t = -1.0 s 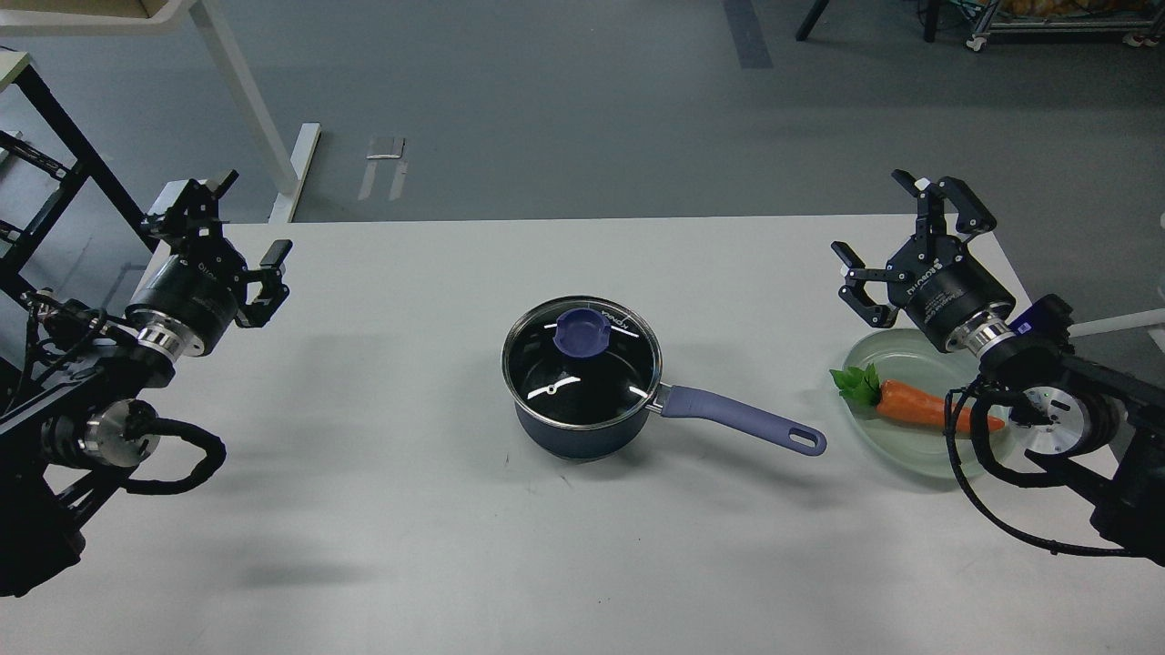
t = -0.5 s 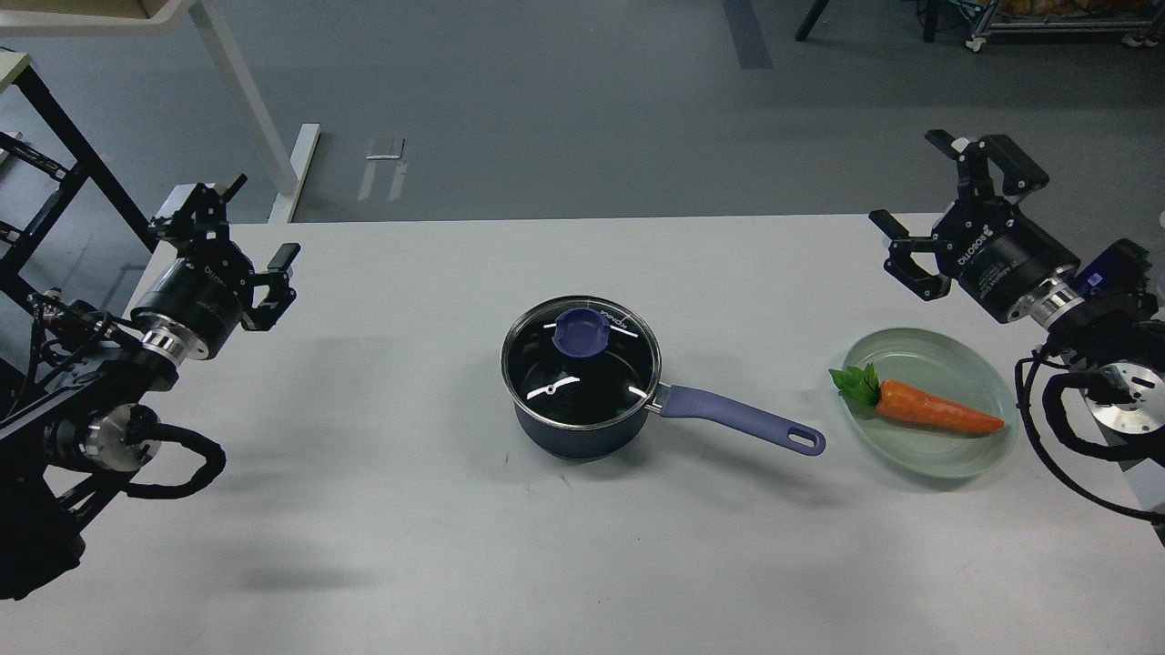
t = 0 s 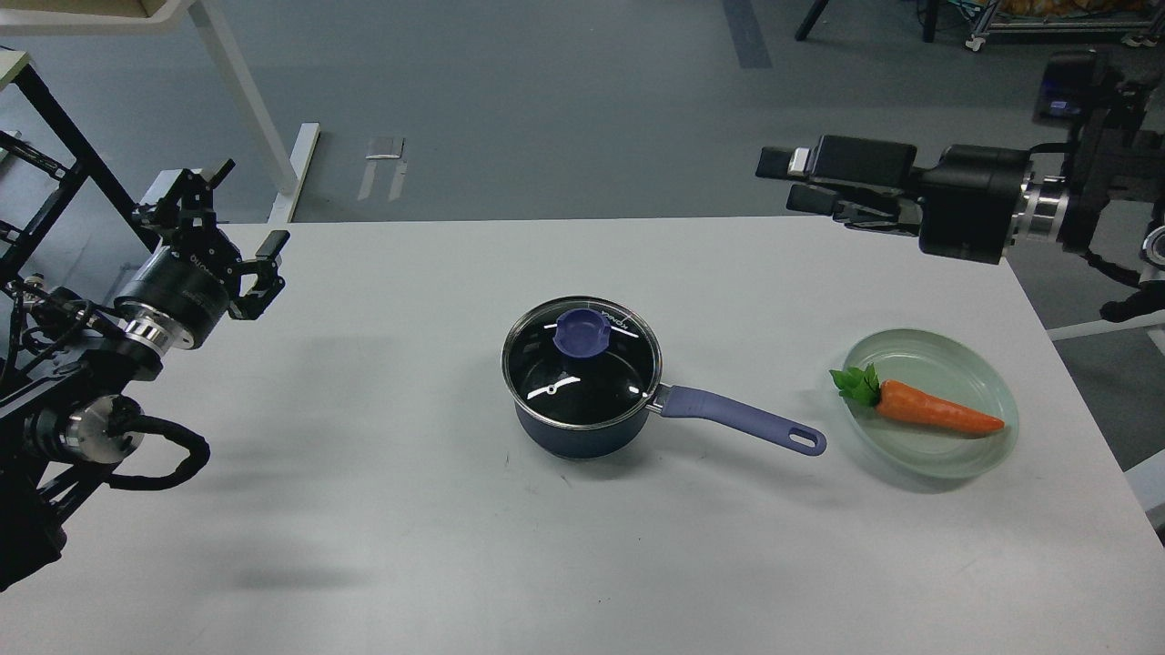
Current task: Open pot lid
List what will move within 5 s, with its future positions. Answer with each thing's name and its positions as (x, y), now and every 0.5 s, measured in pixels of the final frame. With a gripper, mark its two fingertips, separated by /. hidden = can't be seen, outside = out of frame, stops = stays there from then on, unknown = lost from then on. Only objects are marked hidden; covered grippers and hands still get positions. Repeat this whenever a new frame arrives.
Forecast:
robot's left gripper: (221, 163)/(274, 228) (220, 151)/(275, 217) (220, 149)/(275, 215) (226, 146)/(281, 213) (247, 145)/(293, 213) (440, 179)/(418, 211) (601, 316)/(565, 253) (603, 350)/(572, 285) (595, 373)/(565, 309) (596, 365)/(576, 323) (598, 346)/(587, 323)
robot's right gripper: (770, 155)/(793, 194) (711, 380)/(746, 325) (717, 438)/(742, 379) (729, 457)/(745, 416) (733, 441)/(743, 418) stops

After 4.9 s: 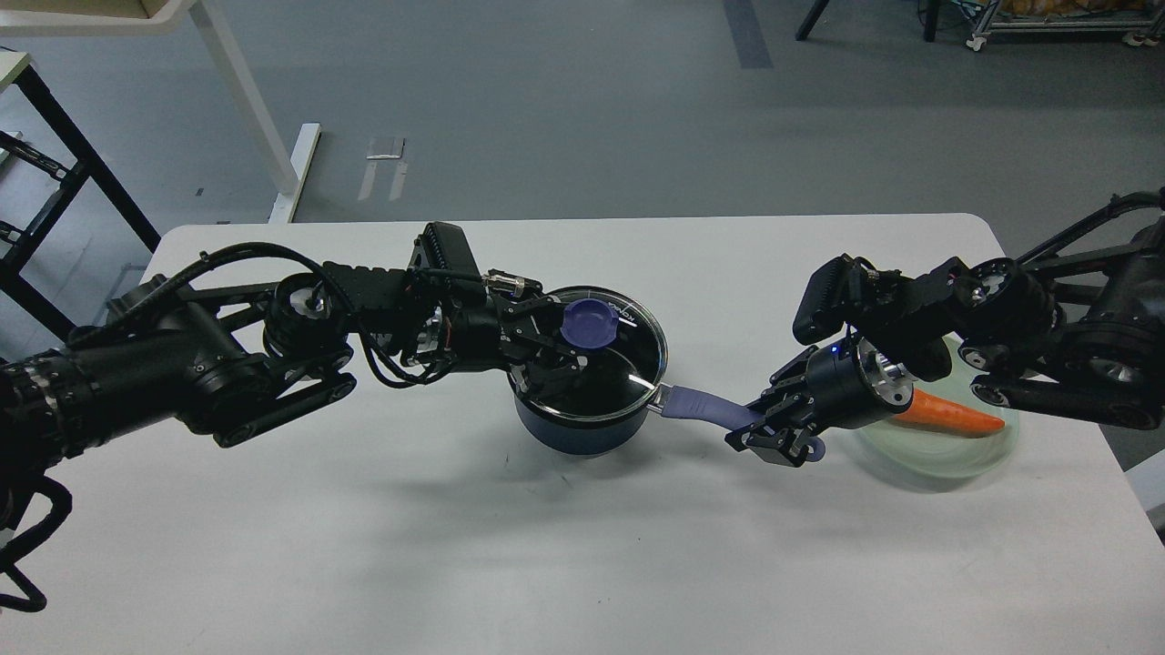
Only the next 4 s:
glass lid with blue knob: (588, 351) (541, 313) (431, 361) (320, 409) (284, 435) (288, 443) stops
robot's left gripper: (597, 349)/(586, 326) (540, 308)/(528, 283) (363, 342)/(347, 321) (303, 401)/(284, 380) (289, 435)/(258, 402) (293, 444)/(247, 394) (292, 291)/(242, 295) (234, 155)/(242, 223) (176, 95)/(227, 172)
robot's right gripper: (734, 443)/(742, 422) (736, 443)/(744, 422) (735, 439)/(744, 418) (735, 438)/(744, 417) (735, 437)/(744, 416) (735, 437)/(744, 415) (734, 444)/(753, 398) (720, 301)/(764, 263) (873, 54)/(863, 128)

